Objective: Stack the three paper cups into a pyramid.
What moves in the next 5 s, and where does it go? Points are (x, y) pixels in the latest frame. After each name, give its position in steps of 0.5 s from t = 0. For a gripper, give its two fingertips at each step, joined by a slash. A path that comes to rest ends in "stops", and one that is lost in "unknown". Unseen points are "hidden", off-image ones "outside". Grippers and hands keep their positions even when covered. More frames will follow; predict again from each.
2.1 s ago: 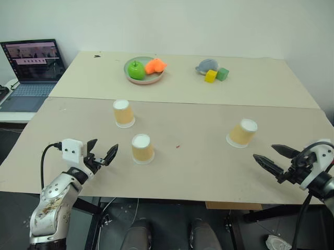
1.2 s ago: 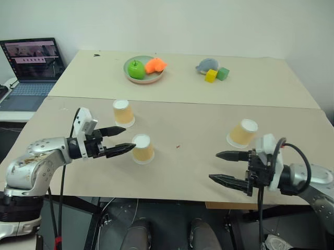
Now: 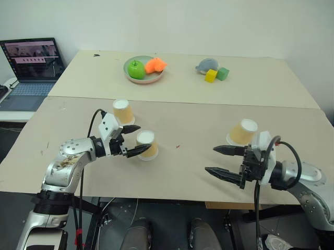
tan paper cup: (147, 145) (148, 142) (172, 138) (189, 138) (191, 138) stops
left gripper: (141, 127)/(151, 145) (143, 125)/(153, 140) (169, 122)/(177, 137) (186, 118)/(193, 135) (187, 113)/(195, 132) (188, 109)/(196, 129) (161, 97)/(175, 110) (130, 100)/(147, 105) (113, 101)/(131, 101) (114, 96)/(132, 95) (116, 97)/(134, 96)
right gripper: (205, 168)/(213, 148) (205, 164)/(213, 146) (206, 162)/(214, 143) (207, 161)/(217, 142) (209, 161)/(219, 142) (211, 161)/(222, 142) (209, 159)/(219, 141) (206, 159)/(216, 141) (205, 160)/(215, 142) (207, 159)/(218, 141) (206, 158)/(217, 140)

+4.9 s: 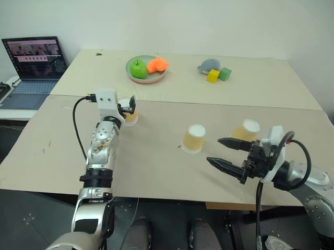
tan paper cup: (128, 112) (127, 112) (127, 111) (151, 103) (164, 128) (168, 134) stops
left gripper: (116, 96)/(134, 95) (117, 101)/(136, 100) (120, 101)/(133, 101) (142, 89)/(157, 95) (160, 112)/(171, 125) (166, 118)/(176, 132) (168, 102)/(177, 117) (169, 87)/(178, 102) (173, 123)/(172, 148) (181, 138)/(178, 166) (182, 133)/(181, 161)
right gripper: (206, 158)/(217, 140) (207, 159)/(218, 142) (208, 157)/(219, 141) (236, 142)/(251, 126) (229, 146)/(242, 129) (229, 146)/(243, 130) (232, 143)/(247, 127) (236, 140)/(251, 125) (247, 149)/(264, 139) (251, 145)/(270, 137) (245, 135)/(263, 128)

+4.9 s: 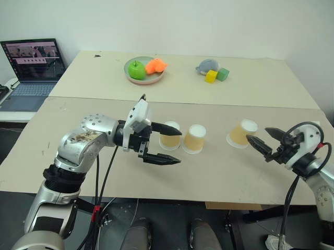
tan paper cup: (242, 133) (242, 133) (241, 133) (218, 122) (196, 112) (183, 117) stops
left gripper: (182, 134)/(181, 161) (181, 130)/(181, 157) (179, 128)/(180, 156) (168, 130)/(171, 155) (156, 132)/(163, 155) (152, 132)/(160, 153) (153, 132)/(161, 153) (154, 132)/(162, 153) (155, 130)/(163, 150) (136, 118)/(149, 129) (115, 111)/(131, 114)
right gripper: (246, 135)/(265, 129) (241, 133)/(258, 127) (237, 129)/(254, 122) (217, 118)/(230, 107) (197, 108)/(207, 91) (184, 115)/(192, 96) (184, 114)/(191, 96) (184, 115)/(190, 97) (201, 103)/(205, 88) (230, 100)/(242, 90) (249, 105)/(270, 99)

